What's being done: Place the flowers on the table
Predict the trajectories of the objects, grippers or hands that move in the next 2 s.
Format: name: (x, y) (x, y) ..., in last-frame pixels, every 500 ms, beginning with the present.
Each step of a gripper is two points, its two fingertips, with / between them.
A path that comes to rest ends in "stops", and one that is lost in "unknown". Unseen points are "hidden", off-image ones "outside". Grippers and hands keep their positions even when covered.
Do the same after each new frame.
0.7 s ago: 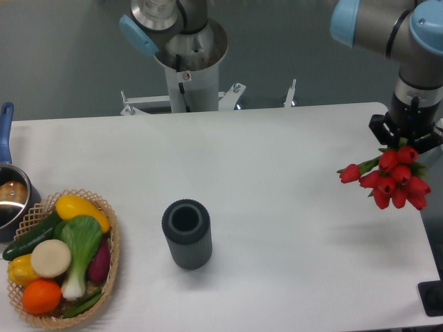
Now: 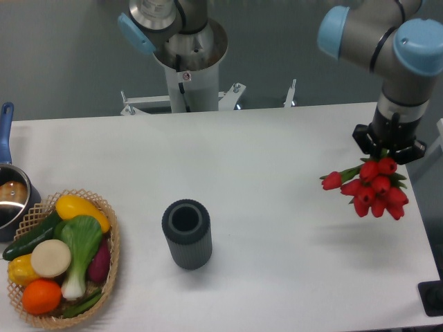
red tulip bouquet: (374, 183) (337, 214) (310, 239) (302, 248) (302, 248)
gripper: (380, 167)/(379, 167) (351, 194)/(344, 192) (333, 229)/(307, 216) (356, 229)/(316, 214) (391, 197)/(349, 186)

